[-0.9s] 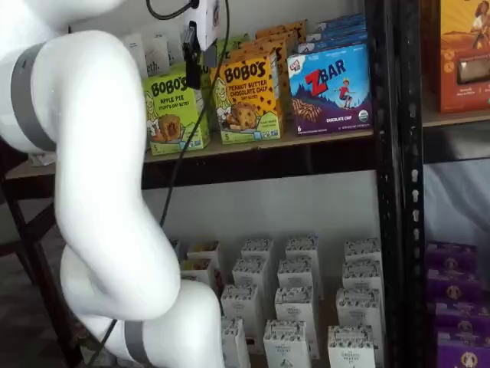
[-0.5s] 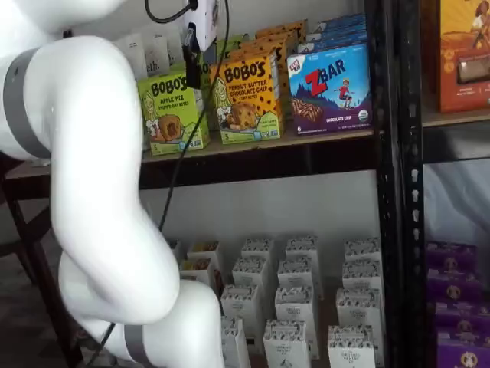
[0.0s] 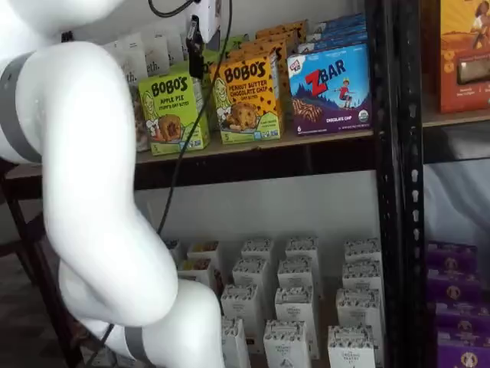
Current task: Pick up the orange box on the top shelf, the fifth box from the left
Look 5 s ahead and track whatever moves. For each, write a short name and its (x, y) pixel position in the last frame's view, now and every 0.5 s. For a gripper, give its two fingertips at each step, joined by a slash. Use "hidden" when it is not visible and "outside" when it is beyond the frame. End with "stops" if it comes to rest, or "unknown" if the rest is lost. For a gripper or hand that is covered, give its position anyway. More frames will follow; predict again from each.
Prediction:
gripper: (198, 75)/(213, 50) (217, 66)/(230, 39) (229, 67)/(241, 39) (236, 69)/(247, 43) (241, 71)/(251, 48) (246, 75)/(256, 56) (249, 83)/(258, 64) (250, 88)/(259, 69) (252, 88)/(261, 70) stops

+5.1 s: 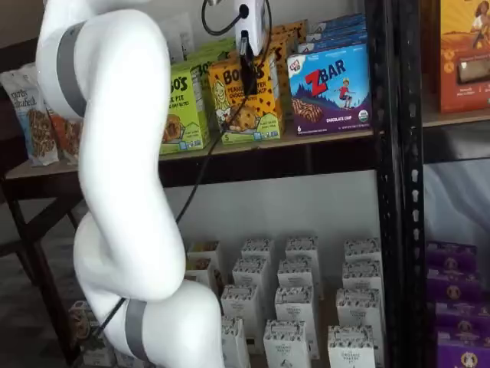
orange Bobo's peanut butter chocolate chip box: (247, 98) (247, 98) (247, 98) (247, 98) (246, 98) (245, 99) (244, 99) (238, 92) (232, 87) (230, 91) (227, 94)
gripper: (253, 90)/(260, 75) (253, 90)/(260, 75) (253, 90)/(260, 75) (252, 90)/(259, 75) (253, 89)/(259, 76) (254, 88)/(258, 80) (253, 88)/(257, 79) (250, 83)/(254, 76) (240, 72)/(245, 64) (236, 72)/(241, 63) (234, 81)/(239, 72)

